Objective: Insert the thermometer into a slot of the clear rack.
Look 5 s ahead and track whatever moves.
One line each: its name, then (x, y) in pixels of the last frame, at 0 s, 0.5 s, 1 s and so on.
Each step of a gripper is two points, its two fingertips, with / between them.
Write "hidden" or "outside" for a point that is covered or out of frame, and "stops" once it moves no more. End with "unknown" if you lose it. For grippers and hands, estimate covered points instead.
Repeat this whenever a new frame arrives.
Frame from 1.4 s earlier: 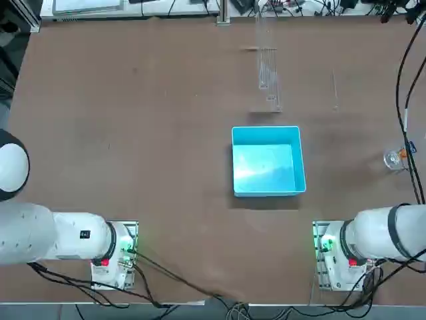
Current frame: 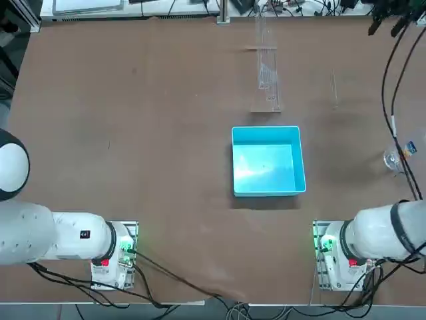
thin glass thermometer: (335, 89) (335, 89) (335, 89) (335, 89) (335, 89) (335, 89) (335, 89) (333, 88) (332, 87) (330, 86) (325, 73)
right gripper: (370, 34)/(393, 35) (357, 51)/(377, 53) (341, 68)/(359, 70) (336, 75)/(353, 78) (331, 82)/(346, 85) (328, 86)/(343, 89) (328, 89)/(341, 91) (327, 88)/(338, 90) (326, 87)/(335, 88) (326, 85)/(332, 86) (321, 72)/(327, 73)

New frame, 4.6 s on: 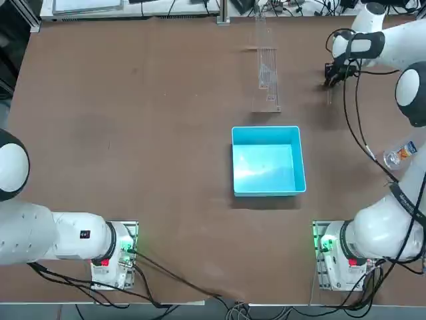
thin glass thermometer: (329, 85) (324, 69) (308, 57) (292, 51) (280, 52) (275, 56) (272, 61) (272, 64) stops
right gripper: (326, 85)/(331, 86) (319, 67)/(326, 69) (303, 56)/(310, 57) (288, 49)/(295, 51) (277, 50)/(283, 52) (271, 53)/(278, 56) (269, 58)/(276, 61) (273, 58)/(281, 61) (288, 51)/(301, 53) (303, 43)/(321, 45) (334, 28)/(354, 30)

